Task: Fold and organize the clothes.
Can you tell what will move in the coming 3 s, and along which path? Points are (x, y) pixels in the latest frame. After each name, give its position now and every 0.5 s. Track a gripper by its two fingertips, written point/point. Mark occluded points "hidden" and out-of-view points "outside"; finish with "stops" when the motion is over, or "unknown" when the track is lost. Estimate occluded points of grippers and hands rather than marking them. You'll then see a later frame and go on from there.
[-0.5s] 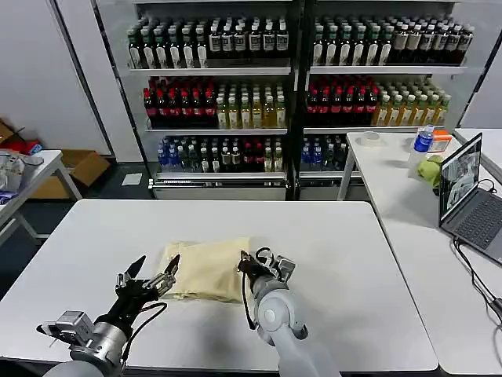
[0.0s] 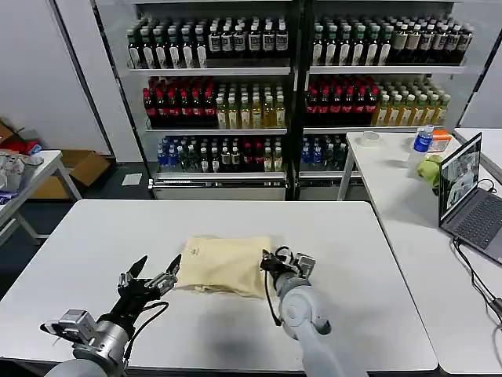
folded pale yellow garment: (225, 266) (241, 261) (249, 259) stops
robot's left gripper: (149, 256)/(177, 255) (150, 255)/(179, 254) (151, 255)/(179, 254) (148, 252)/(177, 251) (144, 251)/(173, 250) (140, 247)/(170, 248) (140, 249)/(170, 250)
robot's right gripper: (257, 250)/(257, 250) (282, 249)/(282, 249) (276, 244)/(299, 247) (293, 241)/(317, 241) (321, 242)/(349, 241) (339, 251)/(371, 251) (345, 255)/(378, 255)

